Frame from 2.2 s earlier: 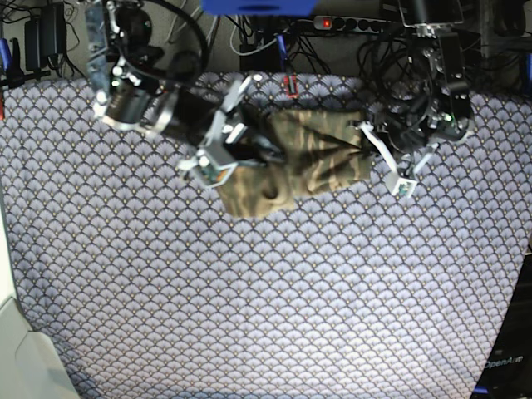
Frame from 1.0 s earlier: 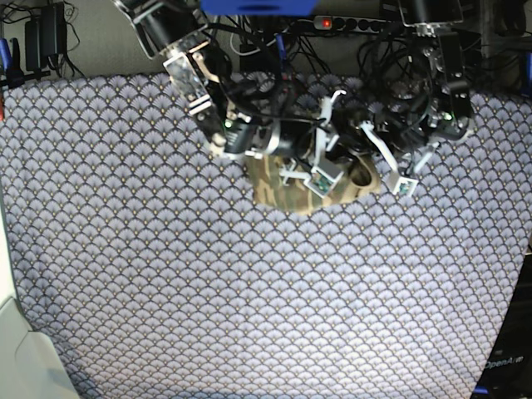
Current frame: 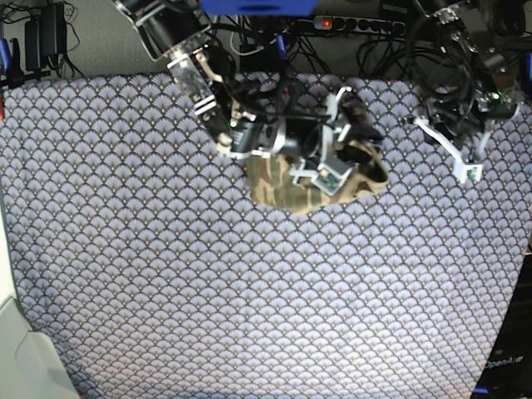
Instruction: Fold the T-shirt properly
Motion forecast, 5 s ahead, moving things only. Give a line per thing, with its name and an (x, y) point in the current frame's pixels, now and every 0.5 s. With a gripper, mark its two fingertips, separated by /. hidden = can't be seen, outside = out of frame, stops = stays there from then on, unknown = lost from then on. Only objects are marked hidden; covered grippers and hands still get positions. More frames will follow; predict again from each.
camouflage T-shirt: (313, 160) (315, 159) (316, 159) (311, 160) (306, 160) (300, 167) (295, 174) (292, 178) stops
robot's left gripper: (426, 139)/(423, 139) (417, 103)/(414, 103) (377, 91)/(377, 91) (359, 107)/(359, 107) (347, 145)/(346, 145) (354, 228)/(354, 228) (413, 147)/(413, 147) (425, 123)/(424, 123) (441, 116)/(440, 116) (440, 117)/(440, 117) (435, 110)/(434, 110)
robot's right gripper: (379, 137)/(369, 154) (345, 186)/(337, 199) (259, 213)/(258, 214) (258, 189)/(257, 190) (262, 144)/(261, 145) (254, 110)/(252, 111) (261, 154)/(260, 156) (328, 156)/(327, 157) (299, 160)/(298, 160) (308, 169)/(307, 170) (310, 222)/(309, 223)

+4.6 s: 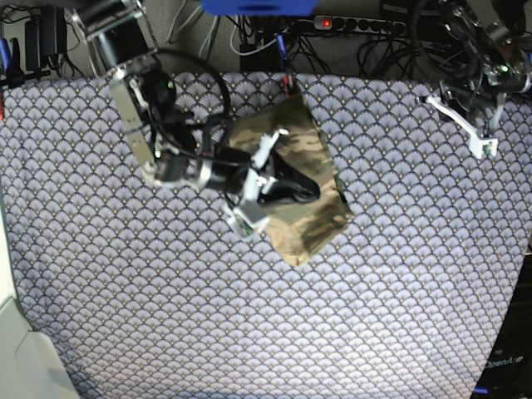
camouflage T-shirt: (292, 178) (292, 178) (291, 169) (291, 171) (291, 173) (290, 174) (289, 174) (285, 179) (278, 188) stops
robot's left gripper: (440, 116)/(440, 116) (435, 108)/(434, 108) (435, 110)/(434, 110) (435, 108)/(434, 108) (429, 105)/(428, 105) (415, 115)/(415, 115) (370, 175)/(369, 175) (320, 213)/(320, 213) (313, 220)/(312, 220) (420, 173)/(420, 173) (386, 47)/(386, 47)
robot's right gripper: (316, 190)/(315, 191) (307, 222)/(306, 223) (318, 197)/(317, 198) (334, 207)/(333, 208) (331, 224)/(330, 225) (300, 238)/(299, 239) (213, 178)/(212, 179) (222, 144)/(221, 145) (238, 125)/(237, 125) (156, 101)/(154, 101) (109, 29)/(107, 30)

